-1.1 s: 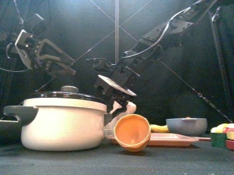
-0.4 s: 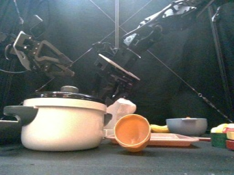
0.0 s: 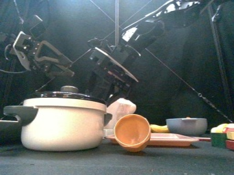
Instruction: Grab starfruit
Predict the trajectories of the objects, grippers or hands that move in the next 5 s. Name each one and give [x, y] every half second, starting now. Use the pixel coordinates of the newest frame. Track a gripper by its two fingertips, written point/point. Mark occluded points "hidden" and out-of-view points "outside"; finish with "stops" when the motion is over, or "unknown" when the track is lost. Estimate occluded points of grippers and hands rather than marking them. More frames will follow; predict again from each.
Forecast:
right gripper: [78, 101]/[98, 115] [70, 102]/[93, 119] [71, 109]/[94, 124] [75, 112]/[95, 125] [79, 116]/[95, 126] [83, 119]/[95, 127] [77, 114]/[97, 125] [73, 114]/[95, 125] [70, 118]/[93, 128] [71, 122]/[93, 131] [73, 124]/[93, 133]

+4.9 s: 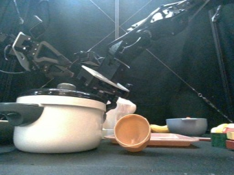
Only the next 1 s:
right gripper: [72, 123]/[92, 132] [78, 128]/[97, 134] [79, 129]/[97, 135]

